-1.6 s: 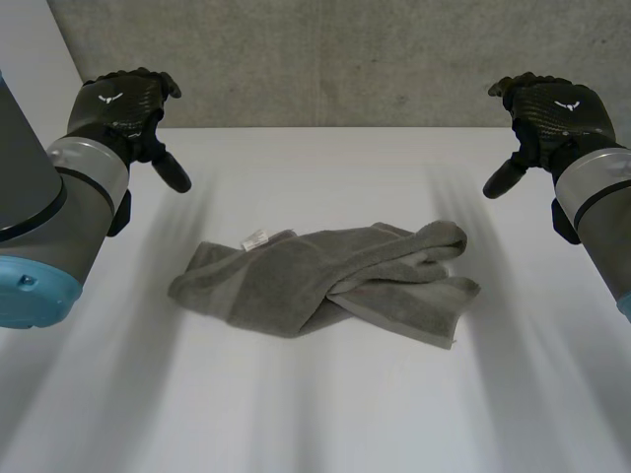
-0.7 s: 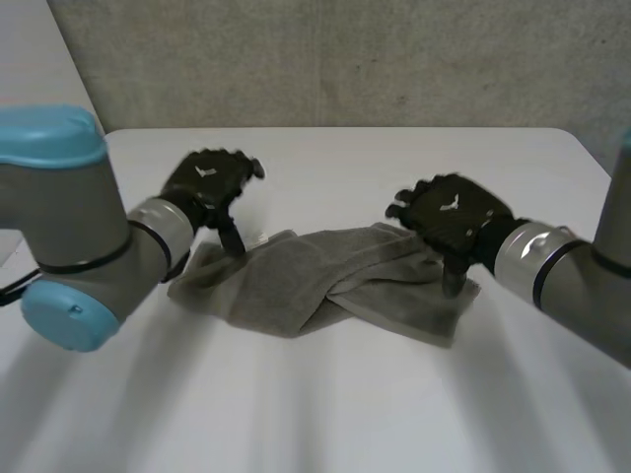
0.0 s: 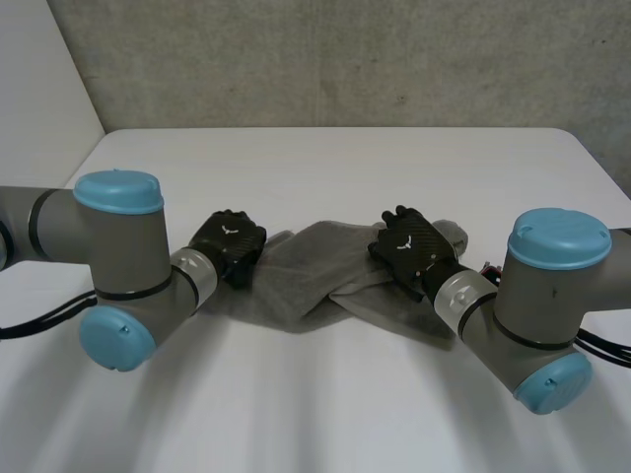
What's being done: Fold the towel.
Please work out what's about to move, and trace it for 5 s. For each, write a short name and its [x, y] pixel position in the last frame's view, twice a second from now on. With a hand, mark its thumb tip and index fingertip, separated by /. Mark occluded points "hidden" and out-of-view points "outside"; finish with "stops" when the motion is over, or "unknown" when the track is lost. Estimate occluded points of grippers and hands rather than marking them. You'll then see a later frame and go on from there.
gray towel: [327, 278] [330, 270] [333, 262] [333, 266] [339, 261] [366, 244] [386, 255] [387, 256] [394, 252] [371, 247] [362, 263]
left robot hand: [243, 283]/[259, 251] [217, 259]/[231, 230] [191, 234]/[202, 209] [201, 254]/[215, 179] [211, 311]/[238, 229] [215, 304]/[241, 226] [214, 290]/[237, 219] [220, 283]/[240, 235] [220, 260]/[233, 232] [177, 213]/[192, 184] [168, 223]/[181, 177]
right robot hand: [413, 297]/[373, 251] [481, 259]/[456, 224] [549, 222]/[539, 198] [503, 260]/[463, 186] [479, 301]/[431, 258] [516, 192]/[500, 159] [544, 220]/[523, 166] [533, 235]/[499, 179] [542, 210]/[530, 184] [545, 184]/[530, 169] [538, 188]/[518, 148]

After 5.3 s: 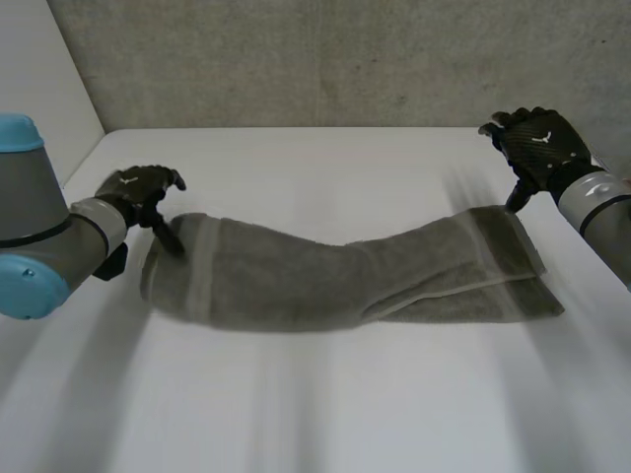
gray towel: [347, 276] [347, 276] [347, 276] [353, 275] [369, 271] [369, 276] [368, 275] [369, 273] [376, 270] [366, 251] [351, 188]
left robot hand: [179, 252]/[183, 187] [192, 298]/[215, 219] [172, 325]/[205, 261] [181, 308]/[203, 262] [191, 270]/[203, 246] [190, 277]/[203, 253] [182, 271]/[194, 251] [180, 266]/[192, 246] [170, 243]/[183, 222] [161, 182]/[173, 161] [162, 105]/[173, 81]
right robot hand: [511, 208]/[481, 131] [540, 286]/[490, 210] [540, 299]/[498, 241] [537, 303]/[496, 245] [538, 300]/[496, 243] [541, 287]/[505, 231] [533, 276]/[506, 233] [534, 260]/[519, 239] [572, 211]/[559, 192] [578, 147]/[564, 127] [547, 93]/[532, 69]

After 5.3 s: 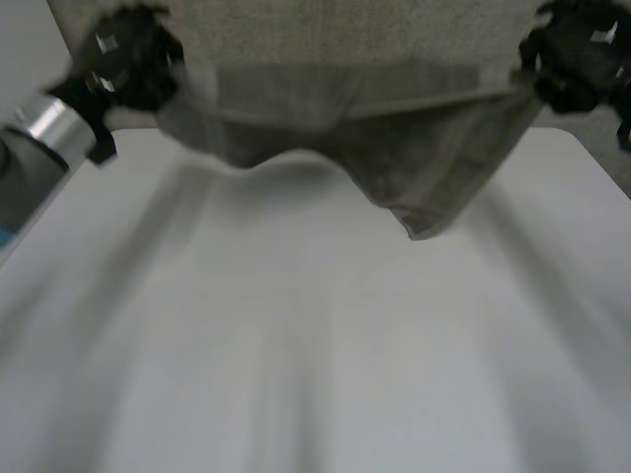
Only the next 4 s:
gray towel: [360, 130] [359, 205] [337, 195] [341, 69] [351, 176] [356, 245] [359, 254] [355, 247] [352, 240]
left robot hand: [171, 93]/[180, 67] [160, 166]/[172, 146] [114, 91]/[122, 62] [87, 0]/[98, 0] [158, 149]/[167, 128] [157, 218]/[167, 200] [157, 226]/[166, 206] [168, 221]/[174, 201] [179, 216]/[183, 195]
right robot hand: [539, 87]/[527, 65] [550, 129]/[540, 110] [589, 77]/[584, 53] outside [553, 125]/[544, 104] [572, 202]/[560, 185] [574, 215]/[562, 196] [551, 209]/[540, 188] [527, 204]/[518, 181]

